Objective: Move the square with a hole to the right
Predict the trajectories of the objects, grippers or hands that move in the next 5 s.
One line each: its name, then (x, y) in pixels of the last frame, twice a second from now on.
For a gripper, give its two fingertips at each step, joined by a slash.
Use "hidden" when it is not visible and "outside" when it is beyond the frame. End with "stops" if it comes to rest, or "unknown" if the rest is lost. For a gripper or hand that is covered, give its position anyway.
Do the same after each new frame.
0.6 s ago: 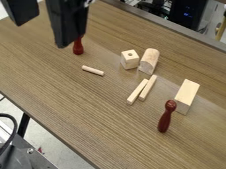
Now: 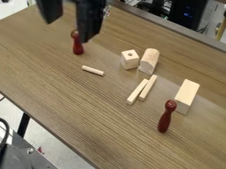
wooden cube with a hole: (130, 59) (130, 59) (130, 59) (130, 59) (130, 59) (130, 59) (130, 59) (130, 59) (128, 59) (127, 59) (138, 38)
black robot gripper: (54, 18)/(88, 38) (72, 22)/(95, 41) (89, 26)/(103, 43) (102, 29)/(112, 46) (111, 32)/(122, 47) (121, 35)/(131, 49) (127, 39)/(138, 52) (128, 43)/(138, 57) (124, 52)/(135, 66) (122, 56)/(131, 67) (132, 37)/(142, 48)

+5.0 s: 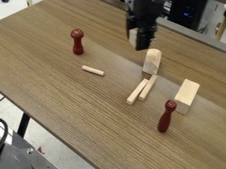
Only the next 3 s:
wooden cube with a hole: (138, 38) (157, 49) (176, 59) (189, 74) (190, 80) (190, 83) (190, 86)
black robot gripper: (132, 37)/(142, 48) (155, 47)/(157, 58) (177, 58)/(171, 69) (192, 72)/(183, 83) (192, 78)/(183, 88) (192, 81)/(184, 91) (192, 84)/(184, 94)

